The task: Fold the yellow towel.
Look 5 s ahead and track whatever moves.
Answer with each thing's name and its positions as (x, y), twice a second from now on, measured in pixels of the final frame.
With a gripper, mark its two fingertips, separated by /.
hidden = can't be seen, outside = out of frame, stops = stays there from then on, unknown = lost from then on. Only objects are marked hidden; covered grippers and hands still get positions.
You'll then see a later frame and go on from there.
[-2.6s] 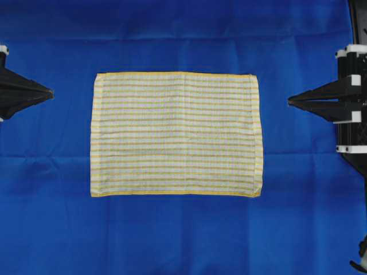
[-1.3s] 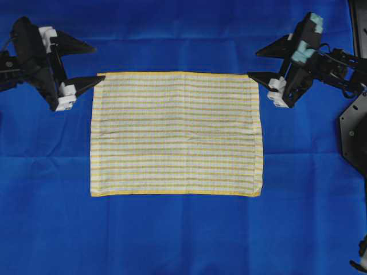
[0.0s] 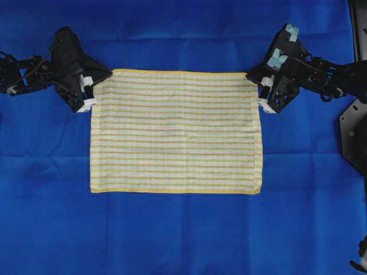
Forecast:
yellow checked towel: (176, 132) (176, 129) (176, 132) (176, 149) (175, 160) stops
robot's left gripper: (108, 74)/(109, 77) (106, 68)/(107, 71) (105, 79)/(106, 83) (97, 134)/(97, 137) (98, 169)/(97, 173) (100, 171)/(99, 175) (103, 161)/(97, 189) (102, 126)/(101, 157) (104, 117)/(105, 146) (103, 120)/(104, 135) (103, 130)/(103, 133)
robot's right gripper: (248, 76)/(251, 72) (250, 70)/(252, 66) (252, 77)/(254, 73) (257, 127)/(258, 122) (259, 162)/(260, 157) (259, 173)/(259, 167) (257, 191)/(257, 161) (253, 151)/(259, 123) (248, 142)/(257, 117) (249, 141)/(256, 124) (250, 135)/(252, 130)

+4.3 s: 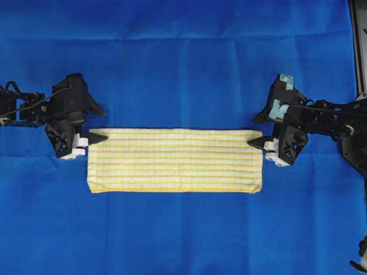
yellow checked towel: (175, 160) (175, 160) (174, 155) (177, 124) (182, 118) (188, 112) (196, 109) (207, 108) (233, 99) (213, 103) (200, 108)
robot's left gripper: (103, 114)/(106, 139) (103, 130)/(103, 133) (104, 127)/(104, 130) (93, 117)/(93, 121) (97, 131)/(97, 134) (125, 172)/(124, 176) (187, 189)/(186, 193) (216, 193)/(215, 197) (243, 181)/(242, 185) (221, 180)/(221, 183) (185, 183)/(185, 186)
robot's right gripper: (247, 143)/(257, 119) (251, 137)/(253, 132) (250, 126)/(251, 122) (265, 120)/(265, 115) (258, 93)/(259, 89) (242, 46)/(245, 42) (221, 19)/(224, 15) (211, 15)/(215, 11) (231, 7)/(234, 4) (210, 13)/(213, 10) (174, 22)/(177, 18)

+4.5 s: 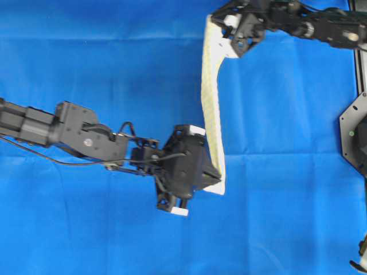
yellow checked towel: (213, 103) (200, 108) (188, 113) (178, 118) (178, 118) (178, 118) (178, 118) (178, 118) (178, 116) (177, 112) (177, 111)
robot's left gripper: (221, 179)/(220, 183) (185, 183)/(185, 186) (182, 182)/(180, 194) (164, 173)/(160, 195) (148, 118)/(148, 140) (139, 92)/(141, 113) (141, 64)/(147, 89) (145, 30)/(158, 54) (151, 34)/(160, 49) (158, 39)/(160, 43) (159, 34)/(161, 38)
robot's right gripper: (209, 13)/(213, 10) (174, 22)/(177, 18) (170, 27)/(173, 24) (172, 38)/(187, 17) (213, 51)/(228, 29) (224, 64)/(238, 41) (215, 45)/(231, 23) (195, 43)/(213, 22) (199, 42)/(210, 31) (201, 39)/(205, 36) (202, 33)/(206, 29)

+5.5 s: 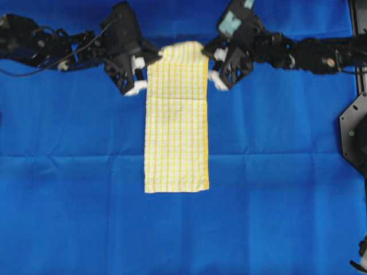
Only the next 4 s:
yellow checked towel: (177, 119) (176, 134) (176, 150) stops
robot's left gripper: (160, 55)/(161, 60) (153, 122)/(153, 126) (152, 164)/(151, 169) (154, 171)/(154, 176) (157, 169)/(155, 181) (138, 158)/(133, 182) (94, 144)/(87, 168) (59, 122)/(54, 146) (50, 117)/(46, 141)
robot's right gripper: (202, 53)/(205, 49) (204, 120)/(206, 115) (206, 160)/(208, 154) (204, 170)/(205, 164) (201, 180)/(205, 161) (216, 179)/(220, 149) (265, 160)/(262, 126) (289, 143)/(287, 110) (292, 136)/(291, 104)

